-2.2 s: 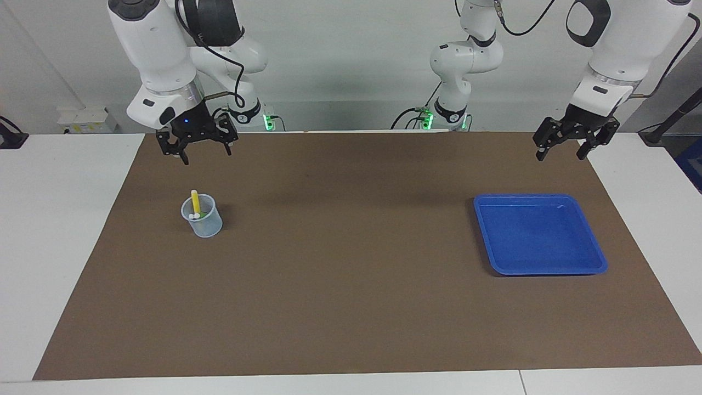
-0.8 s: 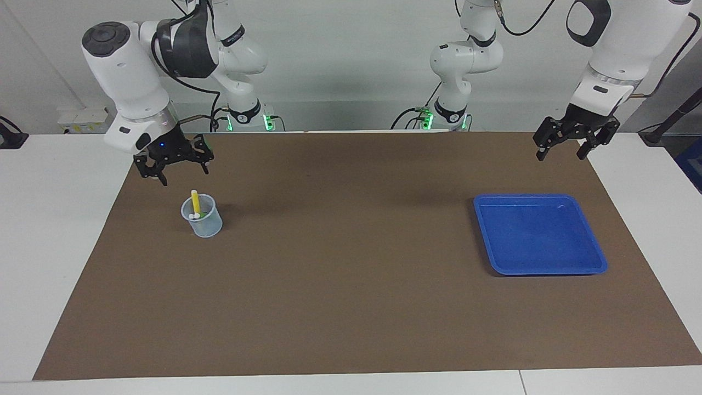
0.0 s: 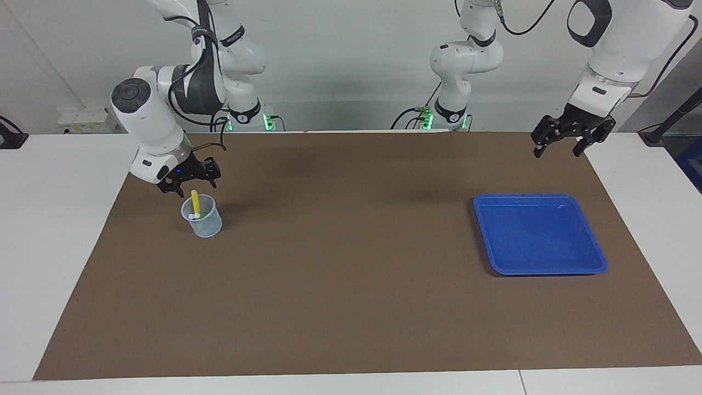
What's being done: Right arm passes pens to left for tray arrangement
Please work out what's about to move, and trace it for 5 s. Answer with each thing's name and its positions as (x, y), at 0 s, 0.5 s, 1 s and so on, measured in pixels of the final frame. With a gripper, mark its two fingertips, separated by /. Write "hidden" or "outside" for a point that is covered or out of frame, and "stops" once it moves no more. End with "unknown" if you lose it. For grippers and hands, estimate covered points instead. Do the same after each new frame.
yellow pen: (197, 211) (197, 211) (198, 210) (200, 210) (200, 206) (194, 195) (230, 186) (286, 184) (336, 182) (355, 179) (357, 178)
robot's left gripper: (539, 154)/(576, 153) (509, 155)/(539, 153) (455, 162)/(478, 157) (434, 171)/(447, 164) (443, 182)/(441, 173) (431, 182)/(428, 173) (426, 181)/(421, 171) (425, 181)/(419, 170) (400, 171)/(394, 160) (388, 169)/(381, 157) (371, 183)/(365, 169)
robot's right gripper: (183, 195)/(213, 187) (185, 196)/(208, 190) (188, 197)/(207, 192) (194, 196)/(201, 194) (191, 193)/(197, 191) (184, 177)/(190, 176) (216, 166)/(222, 164) (283, 163)/(290, 160) (332, 161)/(338, 160) (347, 161)/(353, 159) (350, 159)/(356, 157)

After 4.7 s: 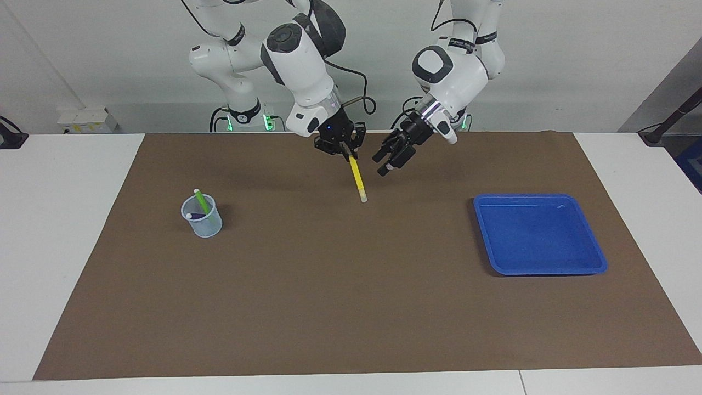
yellow pen: (358, 178) (357, 178) (356, 178) (356, 178) (356, 178) (357, 176) (358, 175) (357, 174) (356, 174) (383, 177) (420, 179)
robot's left gripper: (380, 174)/(374, 162) (367, 187)/(360, 173) (356, 189)/(350, 175) (349, 186)/(345, 174) (353, 183)/(348, 170) (350, 181)/(348, 175) (349, 179)/(348, 176) (349, 178)/(348, 175) (349, 178)/(348, 175) (362, 181)/(363, 179) (414, 181)/(418, 179)
robot's right gripper: (350, 159)/(356, 157) (349, 159)/(355, 157) (349, 159)/(355, 157) (349, 159)/(355, 157) (349, 159)/(355, 157) (349, 159)/(355, 157) (349, 159)/(355, 157) (347, 159)/(356, 156) (326, 161)/(357, 153) (266, 174)/(299, 166) (207, 186)/(240, 176)

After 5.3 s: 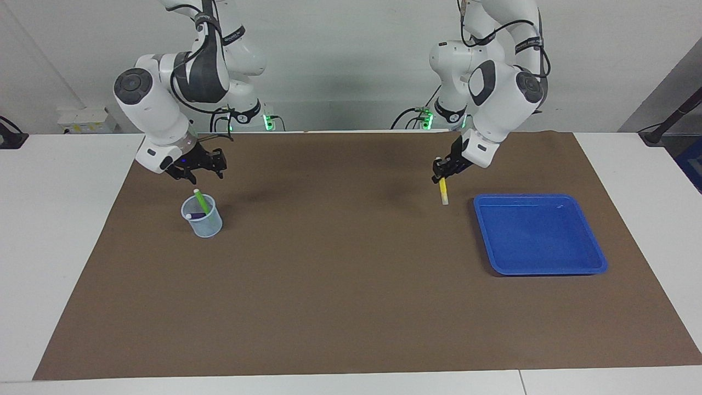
yellow pen: (442, 181) (494, 183) (505, 195) (512, 207) (508, 218) (506, 224) stops
green pen: (205, 208) (205, 208) (205, 208) (205, 208) (205, 208) (204, 208) (203, 201) (203, 187) (253, 184) (302, 185) (345, 179)
robot's left gripper: (435, 182)/(440, 181) (489, 184)/(495, 183) (509, 191)/(515, 192) (508, 206)/(514, 207) (503, 217)/(509, 217) (502, 222)/(508, 223) (498, 224)/(510, 225) (497, 223)/(513, 223) (496, 217)/(513, 217) (486, 205)/(501, 203) (441, 202)/(449, 191)
robot's right gripper: (196, 182)/(221, 176) (195, 187)/(213, 184) (193, 190)/(210, 187) (192, 193)/(208, 189) (191, 195)/(207, 192) (197, 195)/(202, 193) (190, 190)/(196, 188) (188, 169)/(195, 168) (241, 164)/(247, 162) (296, 164)/(301, 163) (339, 158)/(344, 157)

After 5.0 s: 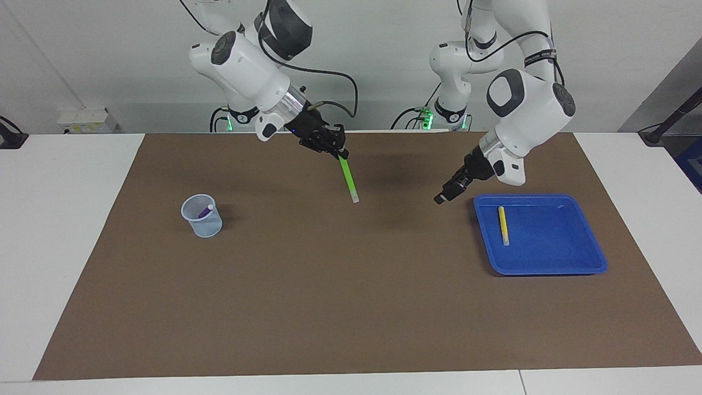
green pen: (349, 179) (359, 174) (358, 175) (358, 176) (358, 176) (358, 173) (360, 171) (362, 168) (375, 168) (424, 166) (471, 175)
robot's left gripper: (438, 202)/(445, 190) (425, 203)/(424, 182) (384, 196)/(381, 173) (359, 183)/(355, 158) (352, 179)/(351, 163) (351, 174)/(351, 167) (351, 171)/(351, 166) (354, 170)/(354, 165) (366, 169)/(367, 165) (415, 164)/(418, 162) (465, 173)/(470, 172)
robot's right gripper: (342, 157)/(347, 156) (352, 154)/(357, 153) (352, 154)/(357, 153) (351, 155)/(356, 154) (351, 155)/(356, 154) (350, 155)/(355, 154) (348, 155)/(353, 155) (344, 155)/(357, 153) (306, 163)/(334, 162) (239, 181)/(272, 172) (211, 195)/(237, 179)

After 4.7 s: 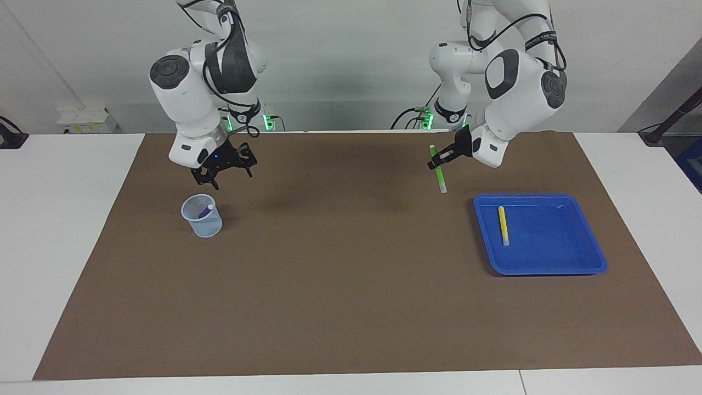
green pen: (439, 169) (492, 178) (543, 188) (545, 205) (543, 221) (538, 233) stops
purple pen: (204, 214) (204, 214) (204, 214) (204, 214) (204, 214) (204, 214) (204, 214) (203, 214) (201, 214) (190, 211) (196, 193)
robot's left gripper: (431, 167)/(435, 165) (491, 175)/(497, 175) (538, 183)/(544, 183) (543, 202)/(550, 201) (539, 216)/(545, 216) (533, 229)/(539, 229) (529, 230)/(546, 230) (525, 227)/(549, 225) (526, 221)/(549, 217) (510, 203)/(537, 198) (494, 183)/(519, 176)
robot's right gripper: (218, 187)/(249, 176) (208, 201)/(231, 180) (206, 215)/(219, 197) (208, 214)/(219, 199) (207, 214)/(218, 199) (202, 215)/(212, 202) (204, 214)/(212, 203) (205, 213)/(213, 203) (207, 211)/(211, 206) (189, 207)/(193, 203) (187, 188)/(193, 184)

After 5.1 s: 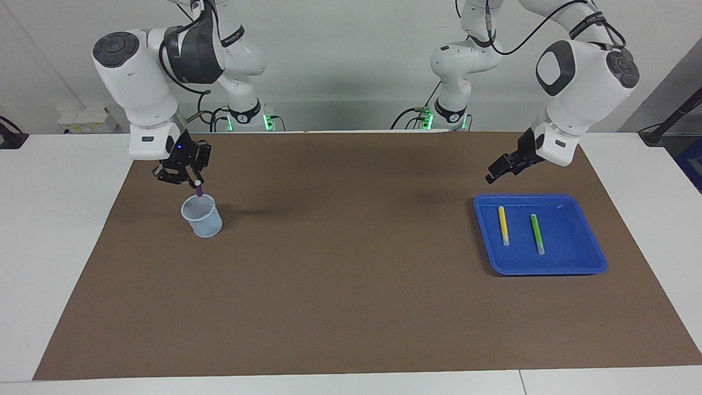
purple pen: (199, 189) (249, 183) (310, 192) (356, 197) (376, 189) (375, 190) (375, 190) (373, 190) (373, 190) (375, 191) (381, 194)
robot's left gripper: (490, 181)/(514, 173) (465, 172)/(477, 161) (449, 173)/(447, 158) (400, 172)/(392, 157) (385, 177)/(375, 162) (379, 190)/(369, 175) (373, 190)/(366, 180) (370, 191)/(368, 188) (370, 191)/(368, 188) (370, 192)/(368, 189) (377, 196)/(376, 193)
robot's right gripper: (194, 186)/(201, 182) (240, 180)/(246, 178) (295, 187)/(300, 188) (339, 187)/(341, 188) (359, 178)/(360, 179) (358, 179)/(359, 180) (357, 179)/(359, 180) (355, 181)/(357, 182) (355, 181)/(357, 182) (352, 178)/(358, 181) (323, 181)/(343, 180)

